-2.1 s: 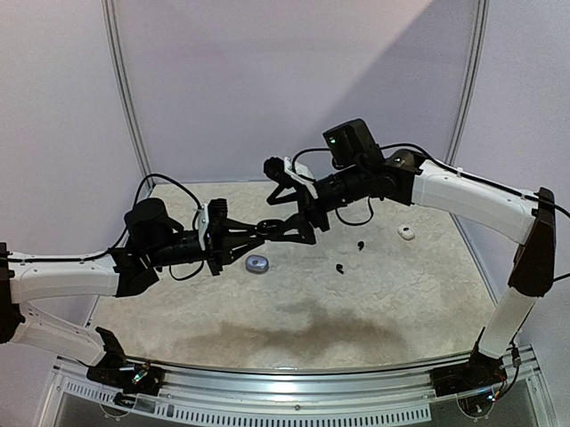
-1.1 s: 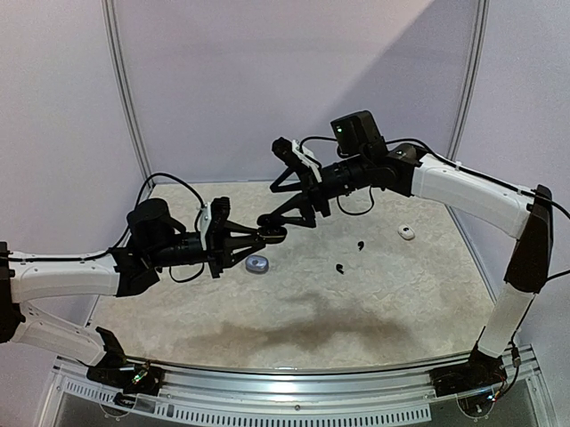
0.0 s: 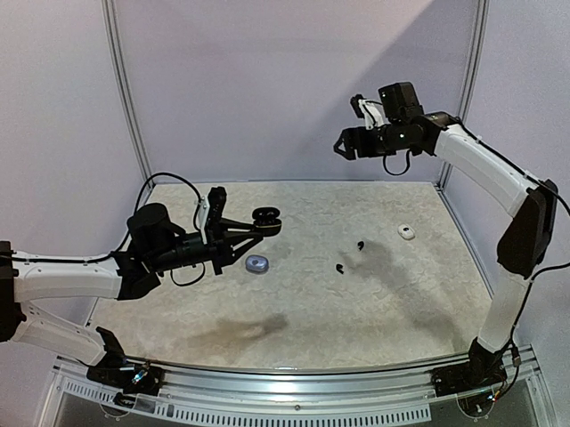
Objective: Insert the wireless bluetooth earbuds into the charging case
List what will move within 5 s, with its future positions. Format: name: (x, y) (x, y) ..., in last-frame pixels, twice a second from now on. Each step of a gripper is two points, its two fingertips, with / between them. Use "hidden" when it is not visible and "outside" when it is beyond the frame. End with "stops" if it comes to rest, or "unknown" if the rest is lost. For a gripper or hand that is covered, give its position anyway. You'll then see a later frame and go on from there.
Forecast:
black charging case: (266, 222) (267, 224) (267, 225) (267, 225) (267, 225) (267, 225) (267, 225) (261, 211) (258, 202) (246, 202) (186, 188)
black earbud: (361, 246) (361, 246) (361, 246) (361, 246) (361, 246) (362, 246) (364, 246) (328, 204) (202, 343) (179, 355) (187, 359)
robot's left gripper: (258, 229)/(261, 235) (258, 232)/(261, 237) (258, 232)/(261, 238) (258, 232)/(261, 238) (258, 232)/(261, 238) (258, 232)/(261, 238) (258, 232)/(261, 238) (253, 219)/(257, 225) (250, 210)/(255, 216) (246, 213)/(251, 218) (176, 194)/(182, 196)
robot's right gripper: (332, 150)/(356, 148) (345, 224)/(368, 218) (349, 234)/(365, 231) (353, 241)/(366, 239) (358, 243)/(366, 242) (359, 244)/(365, 242) (361, 244)/(365, 243) (328, 177)/(330, 176) (296, 144)/(296, 144) (299, 153)/(299, 153) (262, 210)/(268, 185)

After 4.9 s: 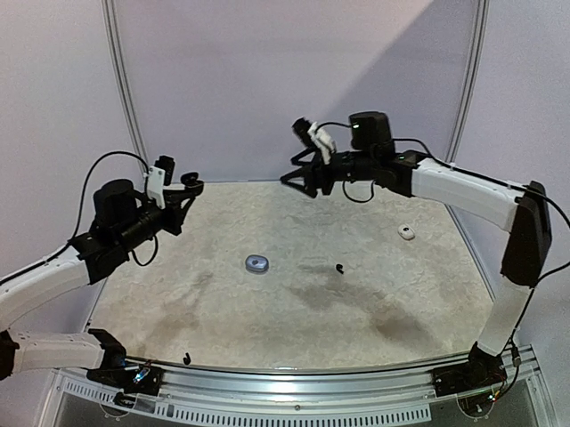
black charging case: (191, 185) (148, 206) (149, 220) (149, 223) (148, 222) (155, 224) (181, 236) (214, 249) stops
black earbud: (187, 359) (187, 359) (187, 359) (187, 360) (185, 362) hidden hidden hidden (322, 309) hidden hidden
robot's left gripper: (187, 194)/(193, 196) (144, 218)/(150, 220) (145, 231)/(151, 233) (144, 233)/(150, 235) (144, 232)/(150, 234) (146, 232)/(152, 235) (172, 245)/(176, 250) (218, 269)/(221, 275) (209, 255)/(212, 261) stops
robot's right gripper: (278, 184)/(288, 165) (216, 362)/(191, 337) (195, 369)/(178, 349) (187, 370)/(178, 358) (185, 368)/(181, 362) (222, 331)/(220, 326) (286, 316)/(286, 311) (316, 307)/(322, 300) (313, 274)/(326, 265) (309, 311)/(314, 302) (317, 311)/(320, 306)

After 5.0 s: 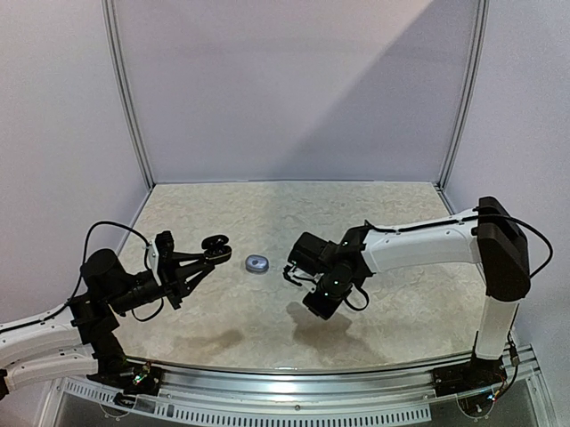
robot's right gripper: (317, 310)/(320, 306) (318, 311)/(322, 307) (319, 307)/(323, 303) (316, 299)/(320, 294) (321, 312)/(324, 295) (319, 313)/(312, 298) (314, 306)/(310, 298) (316, 298)/(312, 290) (316, 301)/(312, 293) (311, 296)/(309, 278) (291, 266)/(297, 263)

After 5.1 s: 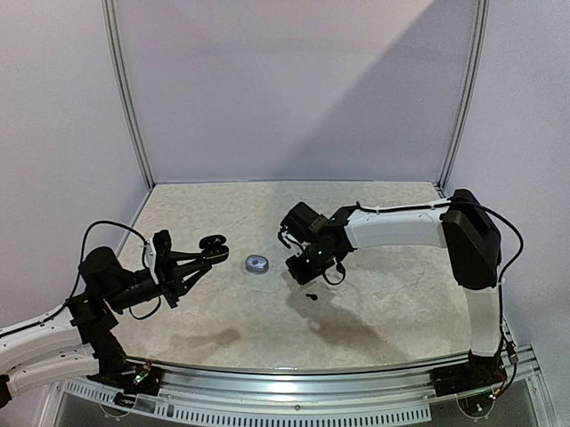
black earbud: (312, 296) hidden hidden hidden (313, 302) (312, 302) (312, 302) (311, 302) (311, 302) (330, 297) (357, 291)
robot's right gripper: (297, 276)/(301, 274) (304, 291)/(305, 290) (305, 302)/(306, 302) (293, 297)/(299, 293) (311, 290)/(320, 287) (311, 299)/(318, 297) (310, 300)/(318, 298) (309, 301)/(318, 298) (308, 302)/(315, 299) (315, 296)/(319, 294) (364, 285)/(367, 282)

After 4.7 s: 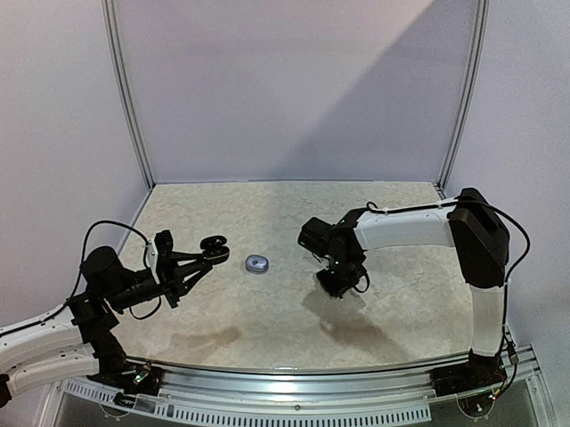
black charging case: (215, 250) (215, 250) (215, 250) (215, 251) (215, 251) (215, 252) (216, 253) (214, 247) (206, 237) (198, 227) (199, 227)
black earbud: (340, 294) (372, 288) (370, 287) (369, 288) (369, 288) (369, 288) (370, 287) (338, 253) (275, 219) (209, 200) (202, 212)
robot's left gripper: (207, 258)/(210, 264) (207, 258)/(210, 264) (207, 258)/(210, 264) (207, 258)/(210, 265) (207, 258)/(211, 265) (208, 259)/(211, 266) (209, 260)/(212, 267) (209, 260)/(212, 267) (200, 246)/(204, 252) (192, 236)/(196, 243) (194, 236)/(198, 243)
robot's right gripper: (339, 290)/(343, 287) (368, 287)/(371, 284) (364, 289)/(370, 283) (354, 290)/(362, 282) (350, 274)/(365, 262) (360, 289)/(370, 278) (364, 289)/(370, 283) (362, 278)/(365, 275) (251, 193)/(255, 189) (205, 193)/(208, 186) (200, 210)/(202, 202)

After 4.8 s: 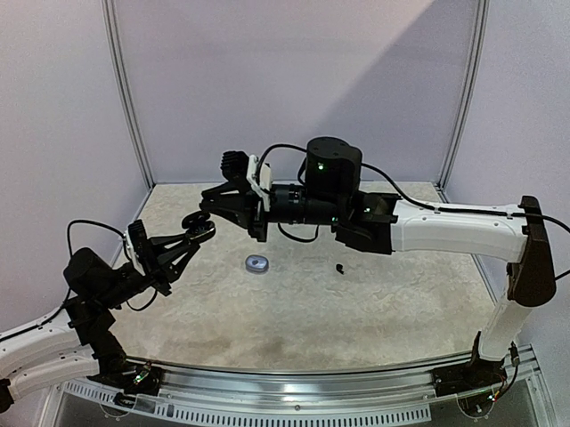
black earbud: (203, 206) (200, 222) (199, 228) (199, 226) (200, 223) (201, 223) (202, 223) (202, 220) (215, 193) (291, 186) (309, 243)
robot's right gripper: (201, 206)/(203, 198) (200, 223)/(201, 215) (201, 225)/(202, 217) (202, 222)/(203, 215) (203, 220)/(204, 212) (203, 221)/(205, 213) (204, 221)/(206, 212) (204, 220)/(206, 212) (206, 193)/(209, 186) (287, 198)/(291, 195) (312, 278)/(316, 275)

